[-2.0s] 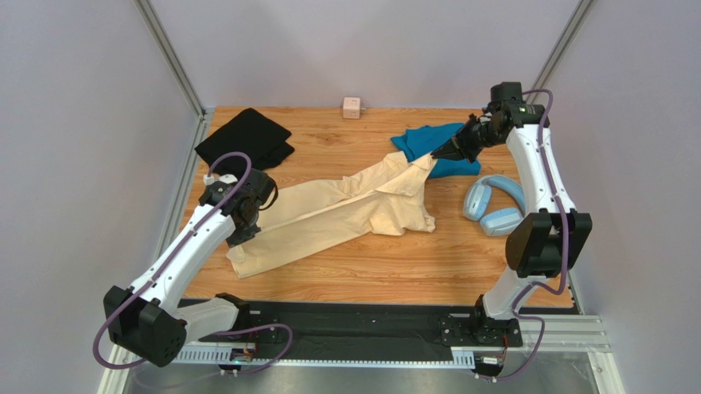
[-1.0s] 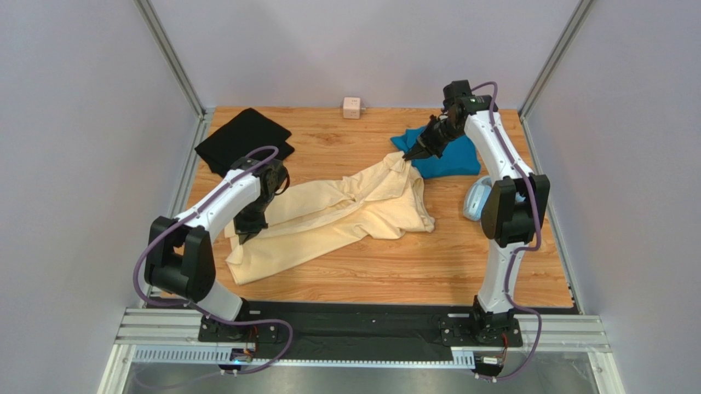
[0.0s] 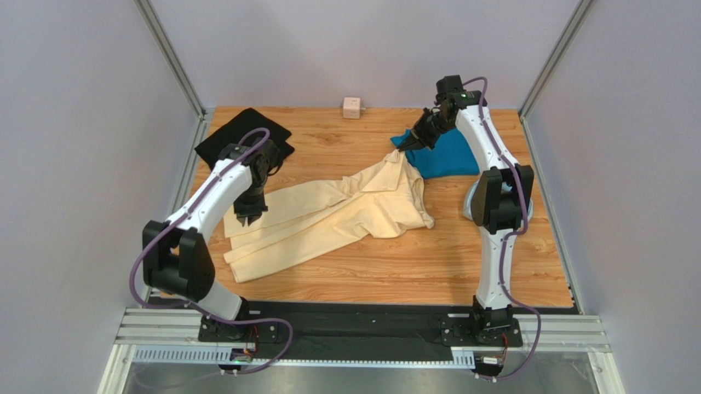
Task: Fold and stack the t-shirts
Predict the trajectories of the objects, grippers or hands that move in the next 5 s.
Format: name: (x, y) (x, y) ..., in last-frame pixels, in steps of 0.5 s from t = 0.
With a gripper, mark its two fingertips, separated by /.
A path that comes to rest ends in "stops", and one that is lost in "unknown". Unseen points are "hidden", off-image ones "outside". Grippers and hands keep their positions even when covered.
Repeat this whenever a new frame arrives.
cream t-shirt: (330, 217) (330, 217) (330, 217) (330, 217) (330, 217) (327, 220) (318, 232) (315, 234) (315, 234) (313, 234) (310, 236)
robot's left gripper: (244, 224)/(247, 223) (279, 237)/(282, 237) (288, 243)/(291, 243) (293, 245)/(295, 246) (291, 249)/(293, 249) (287, 257)/(287, 257) (278, 282)/(278, 282) (276, 288)/(276, 288) (295, 252)/(295, 252) (305, 255)/(305, 255) (294, 270)/(294, 270)
robot's right gripper: (400, 149)/(400, 149) (396, 156)/(401, 161) (413, 188)/(419, 192) (425, 216)/(434, 219) (421, 225)/(425, 226) (422, 224)/(422, 224) (417, 208)/(417, 208) (410, 192)/(410, 192) (402, 184)/(402, 184) (392, 200)/(392, 200) (401, 193)/(401, 193)

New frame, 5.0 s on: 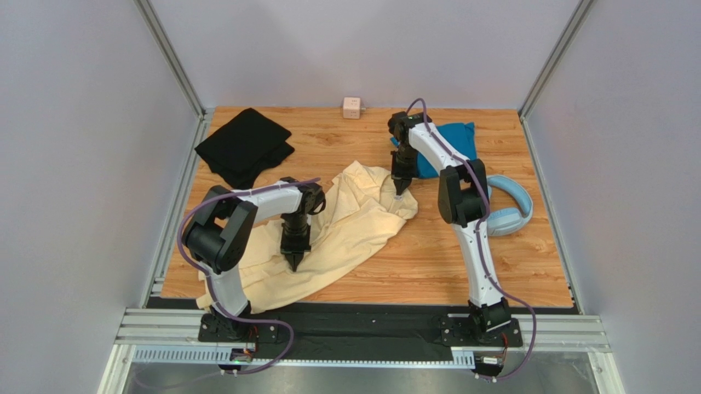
cream t-shirt: (310, 236) (306, 236) (303, 236) (302, 236) (297, 236) (292, 232) (291, 221) (296, 210) stops
robot's left gripper: (295, 269)/(295, 269) (288, 267)/(288, 267) (299, 239)/(299, 239) (292, 239)/(292, 239) (304, 251)/(304, 251) (307, 262)/(307, 262) (318, 230)/(318, 230) (321, 217)/(321, 217) (322, 211)/(322, 211) (327, 220)/(327, 220) (319, 239)/(319, 239)
robot's right gripper: (400, 194)/(400, 194) (401, 192)/(402, 192) (396, 163)/(400, 164) (399, 218)/(403, 218) (399, 225)/(399, 225) (372, 190)/(372, 190) (382, 173)/(382, 173) (378, 146)/(383, 148) (376, 142)/(380, 145) (379, 158)/(379, 158) (387, 157)/(387, 157)

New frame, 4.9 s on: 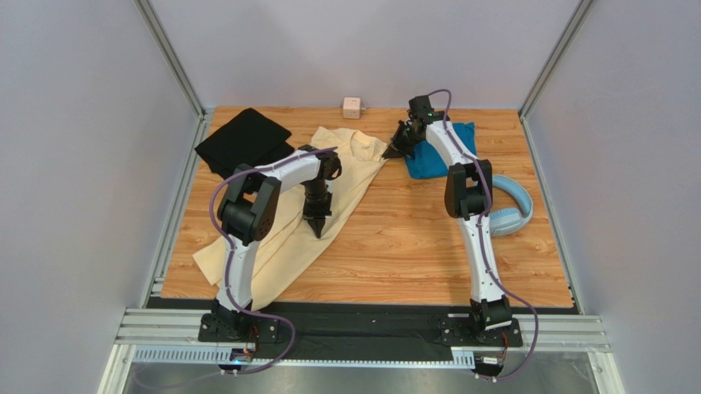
cream t-shirt: (294, 214) (292, 214) (292, 214) (292, 214) (288, 216) (296, 214) (316, 213) (322, 216) (326, 218) stops
robot's left gripper: (320, 237)/(320, 237) (315, 237)/(315, 237) (314, 233)/(314, 233) (325, 197)/(325, 197) (276, 224)/(276, 224) (280, 238)/(280, 238) (310, 251)/(310, 251) (326, 244)/(326, 244) (296, 228)/(296, 228) (284, 263)/(284, 263) (289, 279)/(289, 279)
robot's right gripper: (386, 157)/(386, 157) (388, 156)/(388, 156) (386, 148)/(389, 151) (375, 125)/(378, 128) (332, 193)/(335, 195) (351, 195)/(354, 196) (359, 174)/(363, 177) (352, 160)/(357, 163) (367, 183)/(372, 187) (358, 235)/(365, 237) (349, 235)/(356, 236)

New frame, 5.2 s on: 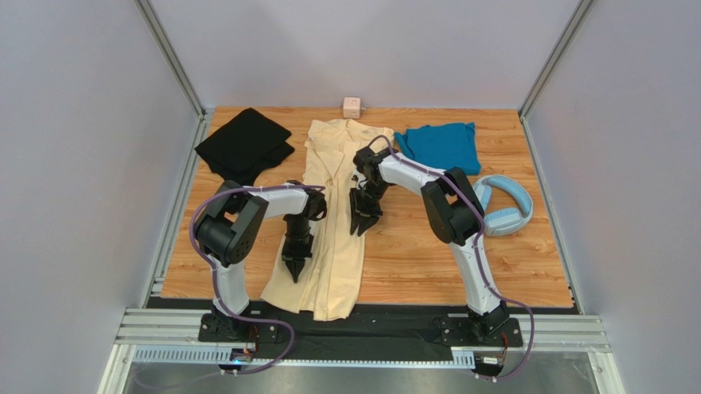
cream t-shirt: (331, 218) (338, 217) (338, 217) (338, 217) (338, 217) (338, 218) (338, 219) (339, 204) (341, 182) (343, 174) (343, 174)
robot's left gripper: (297, 281)/(297, 281) (311, 277)/(311, 277) (289, 257)/(301, 255) (282, 277)/(295, 274) (279, 278)/(291, 275) (287, 280)/(289, 280) (289, 278)/(289, 278) (299, 246)/(299, 246) (305, 204)/(305, 204) (312, 181)/(312, 181) (314, 177)/(314, 177)
robot's right gripper: (352, 233)/(359, 234) (369, 214)/(382, 217) (378, 251)/(392, 255) (375, 280)/(391, 284) (360, 286)/(375, 289) (349, 300)/(360, 301) (361, 299)/(361, 299) (358, 267)/(358, 267) (360, 208)/(360, 208) (359, 182)/(359, 182) (368, 177)/(368, 177)

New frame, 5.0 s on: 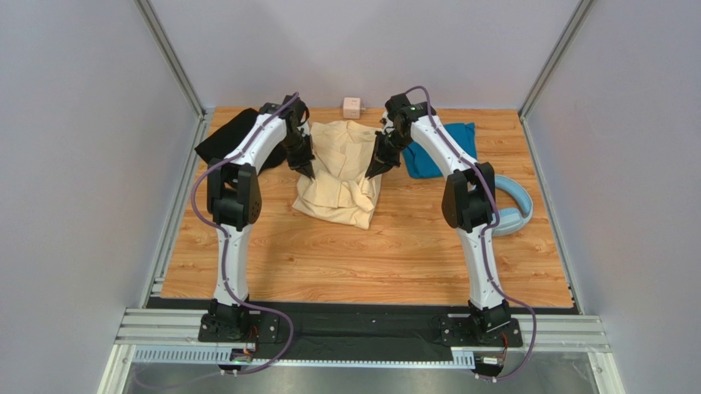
robot's left gripper: (314, 178)/(314, 178) (320, 180)/(323, 179) (315, 171)/(318, 169) (303, 184)/(306, 182) (319, 214)/(321, 214) (325, 206)/(327, 206) (330, 211)/(330, 211) (332, 213)/(332, 213) (331, 215)/(331, 215) stops
robot's right gripper: (368, 177)/(368, 177) (363, 175)/(368, 178) (380, 166)/(384, 170) (361, 174)/(366, 177) (350, 219)/(354, 221) (344, 202)/(349, 203) (346, 209)/(350, 210) (347, 198)/(347, 198) (347, 200)/(360, 200) (331, 209)/(346, 209) (333, 209)/(346, 209)

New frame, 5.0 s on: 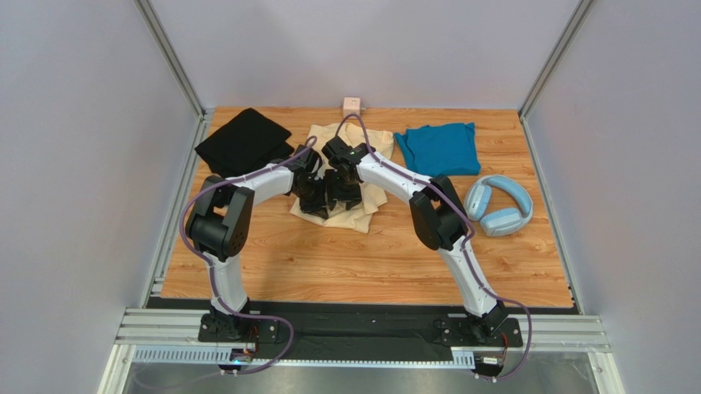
cream t-shirt: (344, 176) (343, 177) (342, 177) (342, 177) (343, 179) (341, 182) (341, 183) (343, 184) (341, 187) (340, 193) (337, 201)
robot's left gripper: (328, 218)/(328, 218) (328, 219)/(328, 219) (331, 219)/(331, 219) (331, 220)/(331, 220) (331, 222)/(331, 222) (332, 197)/(334, 197) (339, 212)/(340, 212) (347, 218)/(347, 218) (345, 222)/(345, 222) (341, 230)/(341, 230) (331, 221)/(332, 221)
robot's right gripper: (333, 209)/(346, 209) (340, 205)/(340, 205) (352, 183)/(352, 183) (346, 160)/(354, 160) (365, 152)/(371, 153) (357, 194)/(367, 194) (356, 211)/(365, 210) (365, 210)/(365, 210) (371, 188)/(371, 188) (368, 175)/(372, 175) (390, 167)/(394, 168)

